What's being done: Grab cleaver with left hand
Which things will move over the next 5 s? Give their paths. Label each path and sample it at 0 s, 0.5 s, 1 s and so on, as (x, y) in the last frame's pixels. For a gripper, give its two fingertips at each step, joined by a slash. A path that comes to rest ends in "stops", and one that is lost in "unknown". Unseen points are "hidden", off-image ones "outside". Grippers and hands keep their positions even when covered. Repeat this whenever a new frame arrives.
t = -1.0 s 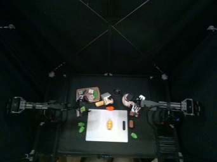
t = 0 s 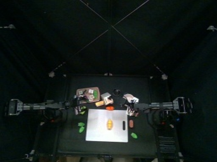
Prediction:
robot's right gripper: (128, 109)/(130, 103) (128, 110)/(130, 104) (128, 111)/(131, 105) (127, 111)/(130, 105) (129, 109)/(132, 106) (130, 108)/(134, 107) (131, 107)/(135, 107) (130, 107)/(134, 107) (129, 106)/(133, 106) stops

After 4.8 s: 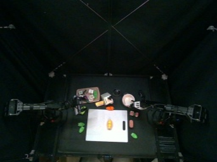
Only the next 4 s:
white cleaver with black handle: (130, 102) (128, 102) (127, 103) (127, 103) (126, 102) (122, 103) (115, 105) (111, 107) (110, 108)
robot's left gripper: (89, 100)/(90, 108) (89, 100)/(90, 108) (89, 100)/(90, 108) (89, 100)/(89, 108) (89, 100)/(90, 108) (90, 99)/(91, 107) (91, 100)/(91, 108) (95, 104)/(94, 113) (100, 104)/(100, 112)
robot's right gripper: (129, 106)/(133, 107) (129, 106)/(132, 107) (129, 106)/(131, 106) (131, 105)/(133, 104) (131, 106)/(133, 104) (127, 107)/(128, 104) (121, 108)/(122, 104) (117, 111)/(117, 107) (116, 111)/(116, 108)

